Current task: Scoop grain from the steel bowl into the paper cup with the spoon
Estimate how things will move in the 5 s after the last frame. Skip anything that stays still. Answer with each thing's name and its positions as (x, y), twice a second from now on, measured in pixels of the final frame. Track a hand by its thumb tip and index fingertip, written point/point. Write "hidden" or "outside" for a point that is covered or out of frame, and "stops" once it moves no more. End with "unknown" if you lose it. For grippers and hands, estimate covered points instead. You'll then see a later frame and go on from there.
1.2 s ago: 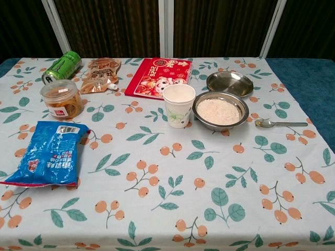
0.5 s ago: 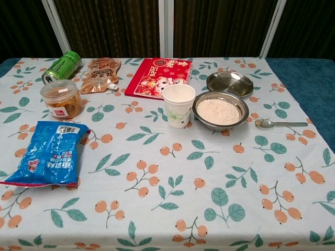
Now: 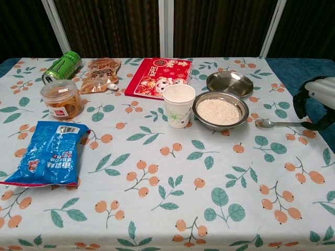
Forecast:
metal spoon: (281, 124) (281, 124) (281, 124) (280, 124) (282, 108) (272, 86) (245, 96) (239, 99) (241, 91) (223, 72) (196, 75)
right robot hand: (302, 124)/(301, 117) (293, 127)/(289, 119) (290, 128)/(285, 120) (288, 128)/(284, 122) (291, 112)/(287, 106) (283, 87)/(277, 82) (258, 94)/(250, 91) (251, 97)/(244, 94) (253, 90)/(247, 86) (235, 71)/(229, 67) (209, 71)/(203, 67)

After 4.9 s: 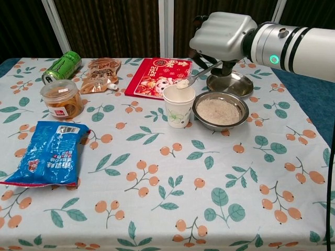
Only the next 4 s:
metal spoon: (198, 75) (184, 78) (181, 77) (181, 78) (188, 67) (244, 53) (240, 82) (234, 85) (234, 85)
right robot hand: (212, 72)/(206, 68) (198, 68)/(191, 64) (192, 66)/(184, 63) (189, 68)/(182, 65) (199, 55)/(192, 53) (259, 52)/(252, 47) (254, 81)/(251, 77) (250, 85)/(229, 65) (279, 67)/(260, 35)

